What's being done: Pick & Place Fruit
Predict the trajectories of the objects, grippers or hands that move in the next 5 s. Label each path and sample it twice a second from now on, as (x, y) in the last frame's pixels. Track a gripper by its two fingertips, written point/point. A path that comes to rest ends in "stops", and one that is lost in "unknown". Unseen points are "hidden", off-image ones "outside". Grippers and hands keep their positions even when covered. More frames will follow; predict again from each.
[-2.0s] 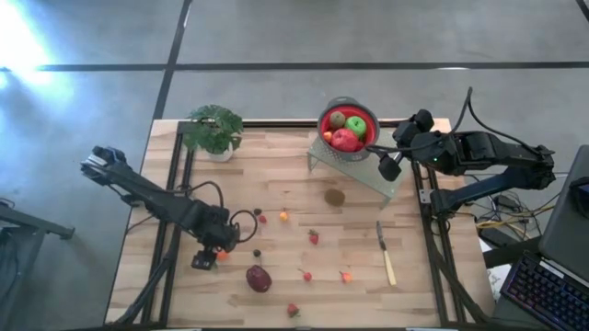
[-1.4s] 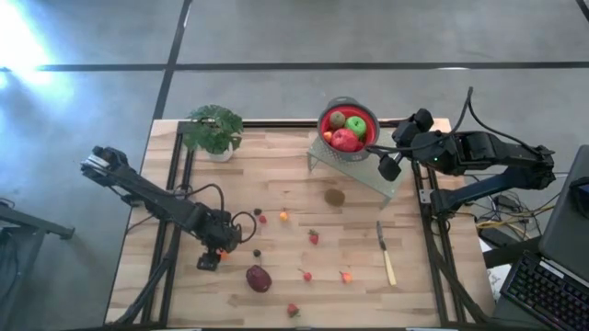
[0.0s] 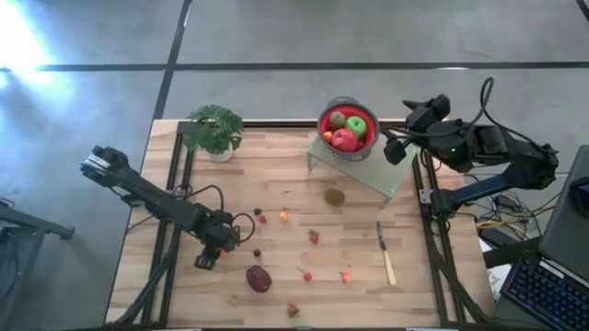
orange tangerine: (221, 253) (244, 234) (273, 193) (295, 152) (314, 138) (328, 135) (331, 135) (332, 137) (336, 134) (348, 122) (359, 108)
robot's left gripper: (223, 245)/(219, 255) (244, 238)/(241, 249) (277, 186)/(276, 199) (296, 135)/(297, 150) (315, 130)/(316, 144) (332, 127)/(333, 141) (332, 127)/(333, 141) (333, 127)/(333, 144) (331, 131)/(332, 155) (327, 133)/(328, 159) (319, 137)/(319, 163)
robot's right gripper: (379, 124)/(401, 103) (369, 129)/(389, 106) (358, 135)/(378, 114) (342, 153)/(354, 127) (328, 163)/(337, 135) (328, 158)/(335, 137) (331, 148)/(333, 144) (333, 144)/(333, 144) (336, 146)/(336, 146) (349, 135)/(349, 135) (360, 122)/(360, 122)

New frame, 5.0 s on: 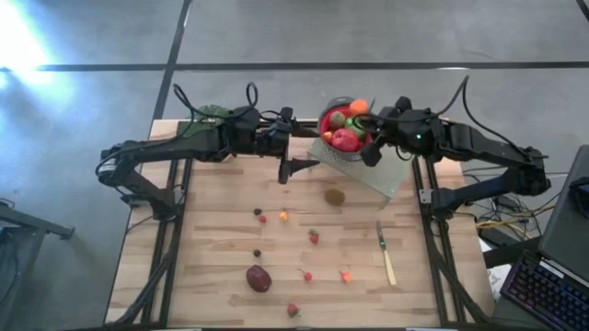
orange tangerine: (359, 108) (367, 103) (369, 101) (360, 103) (353, 105) (349, 108) stops
robot's left gripper: (319, 137)/(319, 163) (316, 142)/(315, 168) (316, 140)/(315, 166) (316, 139)/(315, 166) (316, 140)/(315, 165) (315, 142)/(314, 168) (307, 151)/(305, 177) (283, 182)/(278, 207) (256, 194)/(254, 218) (248, 198)/(245, 219) (252, 199)/(247, 218)
robot's right gripper: (360, 122)/(360, 122) (368, 116)/(368, 116) (373, 119)/(373, 119) (366, 121)/(366, 121) (358, 122)/(360, 120) (359, 118)/(365, 111) (351, 143)/(356, 136) (347, 166)/(349, 162) (348, 170)/(348, 169) stops

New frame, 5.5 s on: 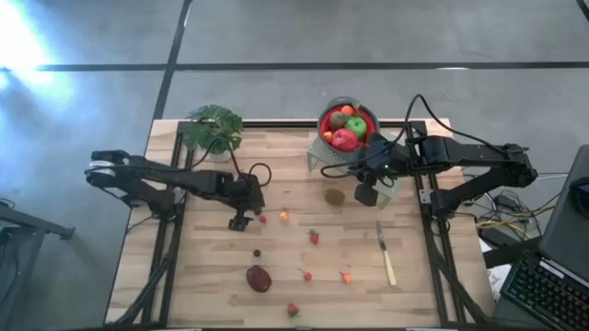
blackberry: (258, 211) hidden hidden hidden hidden (270, 200) (281, 181) (287, 168) (294, 165) (299, 164) (298, 164)
robot's left gripper: (257, 200)/(253, 220) (261, 202)/(256, 221) (260, 207)/(257, 220) (258, 209)/(257, 217) (256, 208)/(255, 215) (267, 200)/(267, 207) (286, 177)/(287, 183) (288, 161)/(288, 168) (306, 161)/(305, 169) stops
robot's right gripper: (348, 173)/(348, 170) (346, 171)/(347, 170) (346, 172)/(347, 169) (346, 171)/(347, 170) (346, 171)/(347, 168) (333, 177)/(333, 176) (319, 183)/(318, 179) (299, 182)/(295, 168) (296, 174)/(294, 159) (298, 165)/(297, 158) (298, 166)/(297, 157)

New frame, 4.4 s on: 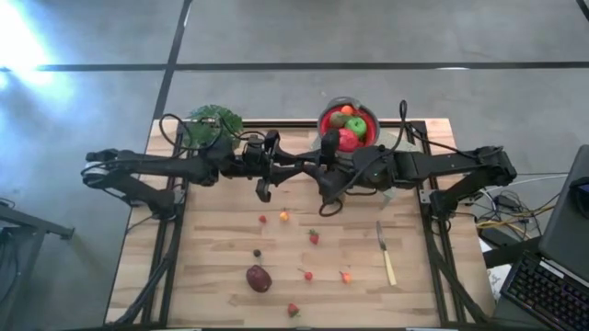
robot's left gripper: (305, 159)/(304, 167) (305, 159)/(304, 166) (305, 158)/(304, 166) (305, 159)/(304, 166) (305, 157)/(304, 165) (305, 156)/(304, 166) (296, 141)/(299, 162) (290, 136)/(293, 160) stops
robot's right gripper: (298, 165)/(297, 158) (298, 165)/(297, 158) (298, 169)/(297, 156) (297, 167)/(296, 155) (297, 165)/(296, 158) (297, 165)/(297, 158) (316, 143)/(318, 136) (328, 125)/(330, 117) (327, 122)/(329, 115) (328, 128)/(330, 121) (328, 129)/(332, 118)

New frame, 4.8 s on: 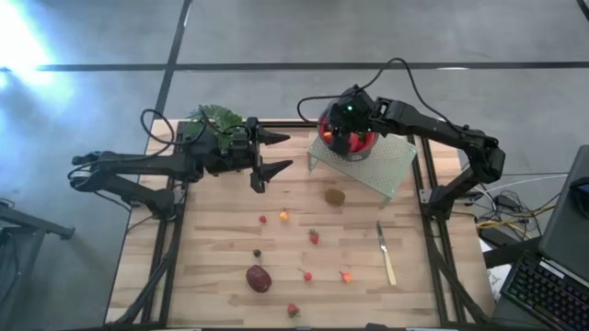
red raspberry: (262, 219) (262, 219) (262, 219) (262, 219) (262, 219) (262, 219) hidden hidden hidden hidden (292, 202)
robot's left gripper: (290, 137)/(293, 160) (291, 141)/(294, 163) (290, 151)/(292, 173) (274, 173)/(274, 194) (260, 190)/(254, 208) (262, 206)/(253, 221) (265, 213)/(255, 227) (265, 217)/(258, 226) (264, 218)/(261, 223) (278, 217)/(275, 223) (293, 201)/(291, 209)
robot's right gripper: (328, 128)/(332, 118) (328, 131)/(333, 115) (329, 133)/(336, 110) (336, 140)/(345, 117) (342, 152)/(350, 128) (344, 152)/(352, 128) (344, 153)/(353, 128) (344, 153)/(353, 129) (344, 153)/(352, 129) (335, 170)/(339, 141) (319, 184)/(321, 156)

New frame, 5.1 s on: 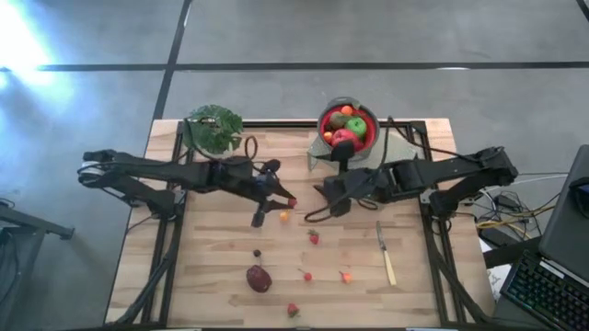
red raspberry: (292, 202) (298, 174) (298, 159) (300, 158) (305, 159) (305, 161) (306, 160) (315, 142) hidden hidden (329, 126)
robot's left gripper: (295, 199)/(294, 207) (301, 170)/(301, 176) (301, 159)/(300, 164) (303, 153)/(302, 158) (310, 156)/(308, 162) (310, 157)/(308, 162) (310, 154)/(308, 165) (300, 145)/(294, 166) (293, 141)/(287, 163) stops
robot's right gripper: (315, 185)/(316, 157) (310, 187)/(310, 160) (301, 181)/(302, 154) (298, 171)/(301, 148) (299, 164)/(301, 151) (300, 161)/(301, 154) (300, 162)/(301, 155) (309, 136)/(311, 129) (321, 130)/(323, 123) (326, 123)/(328, 116) (325, 125)/(329, 114)

